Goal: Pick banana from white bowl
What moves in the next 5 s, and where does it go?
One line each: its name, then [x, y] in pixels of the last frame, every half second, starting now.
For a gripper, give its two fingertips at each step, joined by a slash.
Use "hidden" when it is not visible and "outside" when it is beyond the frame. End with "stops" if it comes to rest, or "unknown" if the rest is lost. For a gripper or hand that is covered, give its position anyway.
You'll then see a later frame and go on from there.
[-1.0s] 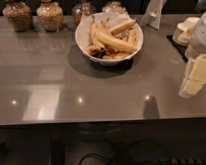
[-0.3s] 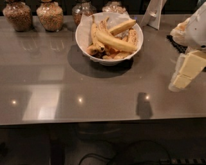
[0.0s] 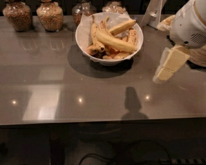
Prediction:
robot gripper: [157, 81]/[158, 27] [135, 68]/[140, 15] [119, 57]/[127, 7] [119, 57]/[127, 7] [118, 55]/[125, 12] [116, 52]/[122, 21] [115, 48]/[119, 29] [112, 51]/[116, 33] [110, 51]/[114, 36] [111, 49]/[115, 37] [110, 48]/[114, 36]

